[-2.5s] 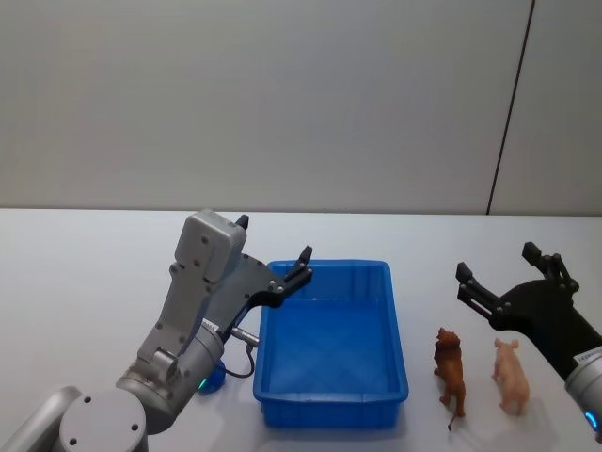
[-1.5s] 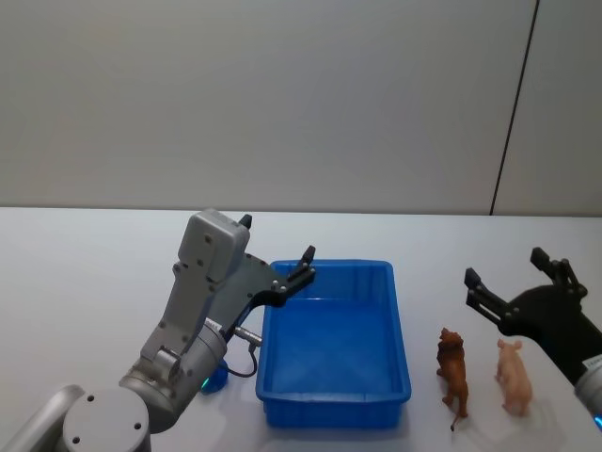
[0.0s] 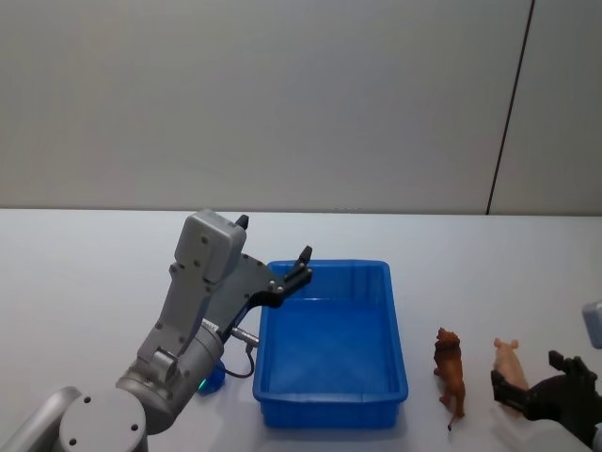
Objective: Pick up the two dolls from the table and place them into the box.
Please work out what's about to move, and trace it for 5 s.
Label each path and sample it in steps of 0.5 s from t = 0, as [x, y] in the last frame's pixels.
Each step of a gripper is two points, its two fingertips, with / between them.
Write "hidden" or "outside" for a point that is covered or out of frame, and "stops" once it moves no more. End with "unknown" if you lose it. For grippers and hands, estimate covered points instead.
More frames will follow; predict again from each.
pink toy pig: [511, 376] [511, 376] [511, 376] [512, 348] [488, 301] [423, 283] [366, 341] [354, 366] stops
robot's right gripper: [494, 380]/[548, 360] [486, 395]/[537, 377] [495, 395]/[524, 385] [502, 373]/[522, 367] [477, 323]/[498, 314] [411, 306]/[430, 295] [343, 336]/[367, 317] [324, 341]/[369, 308] [379, 326]/[428, 299] [426, 352]/[475, 328] [434, 382]/[483, 359]

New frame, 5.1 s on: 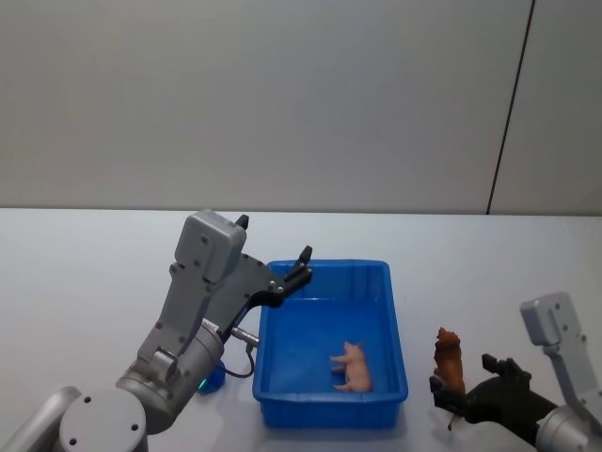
pink toy pig: [354, 368] [354, 368] [354, 368] [354, 368] [354, 368] [362, 371] [364, 373] stops
brown toy lion: [451, 371] [451, 365] [452, 358] [433, 317] [409, 266] [346, 313] [331, 324] [330, 321] stops
robot's left gripper: [244, 218]/[303, 247] [244, 218]/[303, 247] [244, 218]/[303, 247] [244, 218]/[303, 247] [244, 218]/[303, 247] [244, 218]/[303, 247] [244, 218]/[303, 247] [244, 219]/[303, 248] [230, 243]/[290, 272] [204, 290]/[263, 316] [184, 316]/[241, 342]
robot's right gripper: [433, 387]/[481, 364] [431, 395]/[469, 378] [447, 378]/[462, 372] [449, 327]/[463, 322] [416, 278]/[430, 271] [366, 293]/[384, 282] [358, 294]/[398, 272] [410, 294]/[458, 266] [434, 297]/[483, 267] [441, 298]/[491, 268] [443, 299]/[493, 268]

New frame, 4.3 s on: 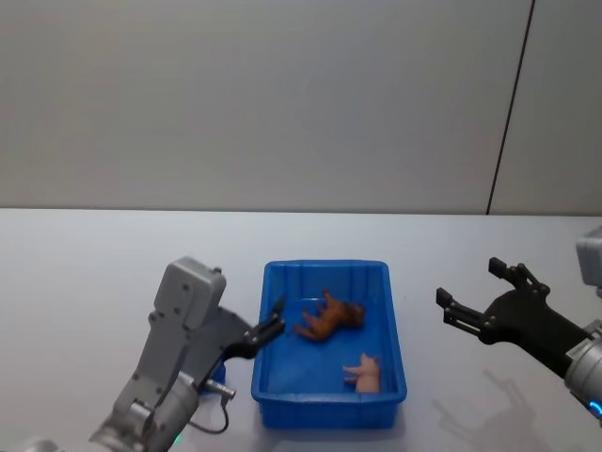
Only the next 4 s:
round blue toy: [210, 373] [210, 373] [210, 373] [210, 373] [207, 372] [205, 365] [207, 342] [250, 292] [303, 338]
robot's left gripper: [216, 271]/[276, 299] [188, 308]/[246, 333] [182, 328]/[236, 356] [176, 338]/[227, 366] [184, 350]/[215, 367] [195, 360]/[207, 367] [199, 341]/[208, 346] [241, 283]/[248, 288] [306, 248]/[324, 263]

